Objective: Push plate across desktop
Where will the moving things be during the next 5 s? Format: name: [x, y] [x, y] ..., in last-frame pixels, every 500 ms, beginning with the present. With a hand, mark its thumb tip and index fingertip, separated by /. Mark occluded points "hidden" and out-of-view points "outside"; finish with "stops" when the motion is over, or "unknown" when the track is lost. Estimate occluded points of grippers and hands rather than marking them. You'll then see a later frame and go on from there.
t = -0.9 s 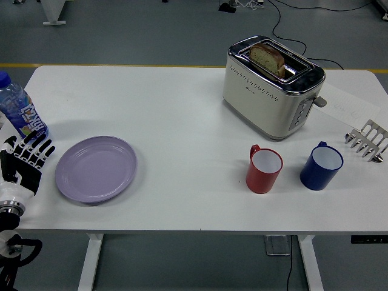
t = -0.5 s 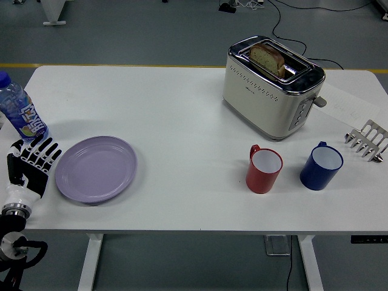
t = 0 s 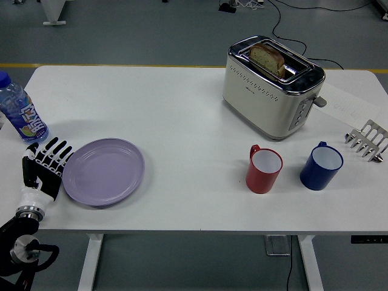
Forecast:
purple plate: [103, 172] [109, 174] [114, 176] [119, 177] [125, 178] [132, 179] [140, 183] [147, 187] [155, 188] [159, 189] [163, 189]
black and white robot hand: [36, 145]/[56, 139] [42, 146]/[62, 140] [49, 145]/[70, 139] [56, 143]/[76, 138] [62, 141]/[83, 136] [70, 141]/[91, 136] [79, 142]/[99, 138] [88, 143]/[109, 140] [98, 139]/[118, 136] [103, 137]/[124, 134] [109, 136]/[130, 134]

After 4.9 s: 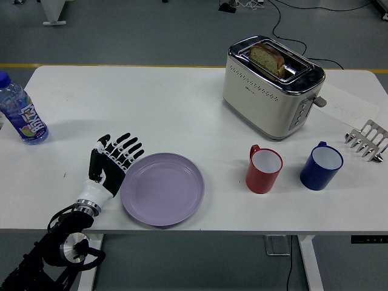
black and white robot hand: [108, 136]/[129, 134] [111, 136]/[132, 133] [87, 122]/[110, 119] [55, 109]/[78, 106] [13, 103]/[38, 99] outside outside outside outside [22, 135]/[41, 131] [41, 136]/[59, 132]

